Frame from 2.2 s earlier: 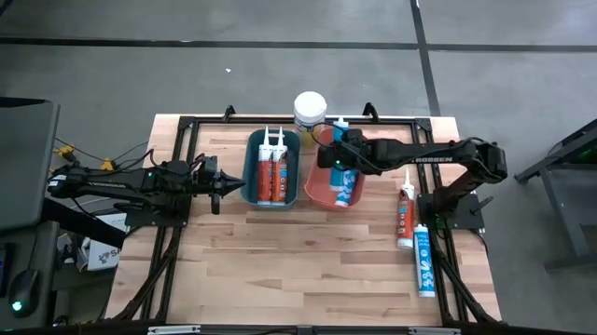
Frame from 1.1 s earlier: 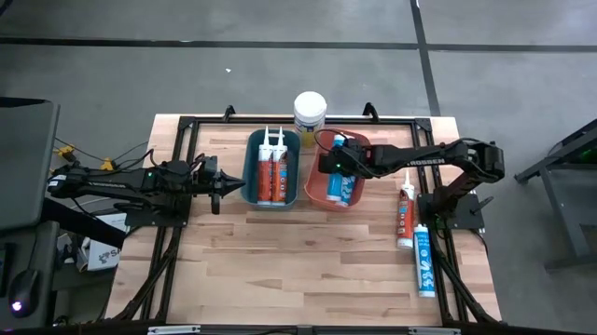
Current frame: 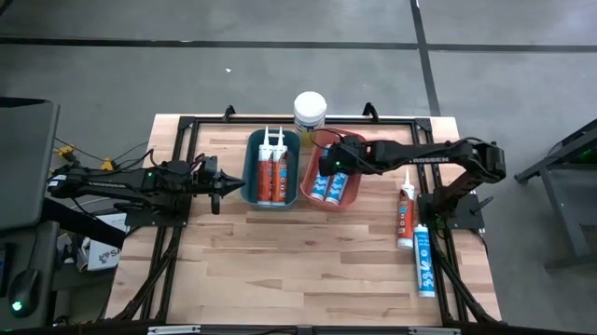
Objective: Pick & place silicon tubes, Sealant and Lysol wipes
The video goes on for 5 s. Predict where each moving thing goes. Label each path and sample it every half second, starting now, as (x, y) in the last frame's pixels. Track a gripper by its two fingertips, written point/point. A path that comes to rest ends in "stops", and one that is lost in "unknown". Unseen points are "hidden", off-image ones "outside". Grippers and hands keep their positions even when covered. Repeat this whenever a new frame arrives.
robot's right gripper: (330, 166)/(344, 164) (364, 186)/(378, 177) (383, 237)/(396, 227) (376, 260)/(388, 252) (373, 257)/(385, 249) (396, 241)/(410, 234) (411, 249)/(426, 243) (421, 259)/(438, 255) (418, 259)/(434, 256) stops

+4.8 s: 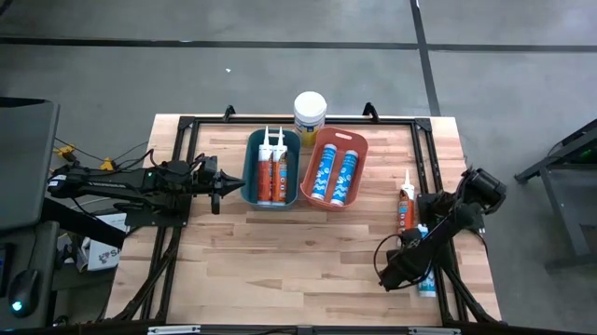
blue sealant tube: (424, 261) (423, 261) (423, 261) (423, 261) (409, 261) (400, 261) (396, 262) (396, 262) (396, 262) (394, 265) (384, 271)
orange silicone tube with white nozzle: (406, 213) (404, 213) (403, 212) (399, 212) (391, 210) (368, 200) (359, 195) stops
robot's right gripper: (416, 257)/(432, 255) (412, 258)/(427, 255) (410, 257)/(424, 255) (408, 255)/(422, 253) (394, 258)/(408, 255) (383, 257)/(396, 253) (385, 258)/(397, 255) (385, 260)/(396, 255) (385, 259)/(395, 254) (382, 264)/(392, 258) (373, 274)/(381, 267)

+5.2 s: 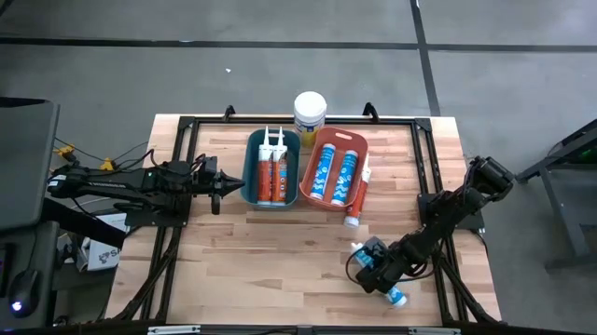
blue sealant tube: (378, 274) (354, 257) (330, 241) (323, 210) (327, 170) (338, 142) (340, 146) (339, 156) (337, 164) (332, 172) (332, 172)
robot's right gripper: (365, 275)/(373, 268) (344, 273)/(351, 266) (322, 254)/(327, 244) (309, 211)/(317, 202) (315, 169)/(325, 164) (330, 142)/(341, 141) (329, 140)/(339, 141) (338, 150)/(349, 152) (333, 154)/(346, 157) (330, 155)/(344, 154) (357, 170)/(371, 164)

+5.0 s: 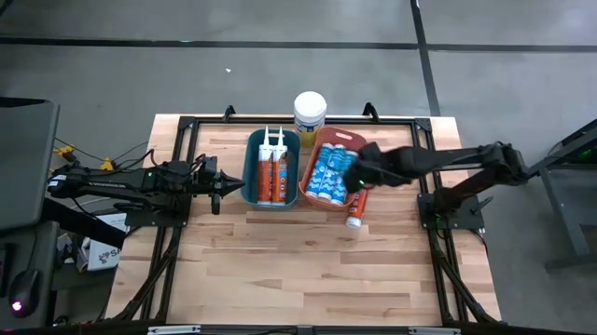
robot's right gripper: (357, 170)/(371, 164) (372, 198)/(384, 192) (369, 202)/(380, 196) (368, 198)/(379, 191) (355, 192)/(366, 188) (356, 190)/(367, 187) (357, 186)/(369, 185) (358, 185)/(369, 182) (357, 190)/(369, 186) stops

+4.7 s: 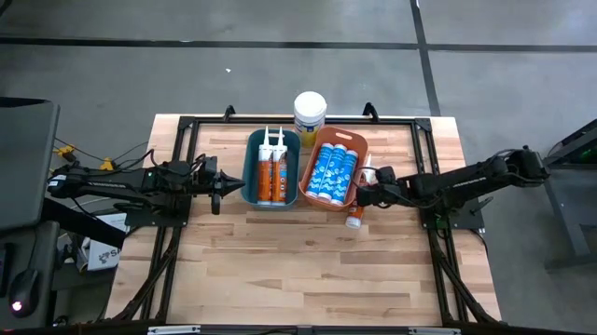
orange silicone tube with white nozzle: (360, 195) (358, 195) (357, 195) (368, 205) (375, 205) (383, 205) (389, 205) stops
robot's right gripper: (360, 191)/(372, 189) (356, 192)/(367, 191) (352, 198)/(363, 198) (364, 208)/(377, 208) (374, 210)/(388, 209) (383, 211)/(396, 207) (381, 209)/(393, 203) (381, 210)/(393, 204) (381, 211)/(393, 205) (382, 211)/(391, 206) (387, 214)/(396, 209)

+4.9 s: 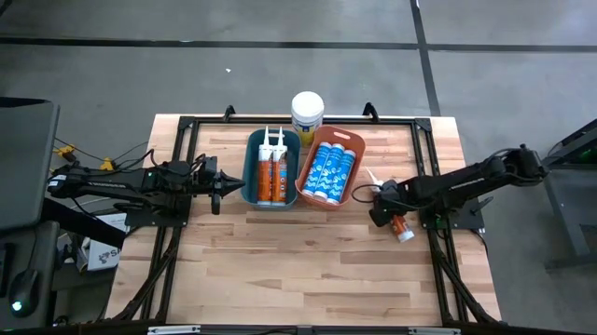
orange silicone tube with white nozzle: (390, 207) (386, 205) (381, 202) (377, 199) (373, 202) (369, 205) (369, 207) (368, 208) (365, 208) (353, 201) (341, 195)
robot's left gripper: (245, 183)/(245, 183) (245, 183)/(245, 183) (245, 183)/(245, 183) (245, 183)/(245, 183) (245, 183)/(245, 183) (245, 183)/(245, 183) (245, 183)/(245, 183) (245, 179)/(245, 179) (245, 174)/(246, 177) (262, 172)/(261, 191) (289, 176)/(286, 197)
robot's right gripper: (385, 213)/(394, 208) (390, 217)/(398, 212) (382, 216)/(390, 210) (368, 207)/(374, 198) (361, 205)/(367, 193) (359, 210)/(363, 197) (358, 212)/(363, 199) (358, 213)/(362, 199) (358, 214)/(362, 201) (343, 209)/(346, 195) (333, 203)/(334, 190)

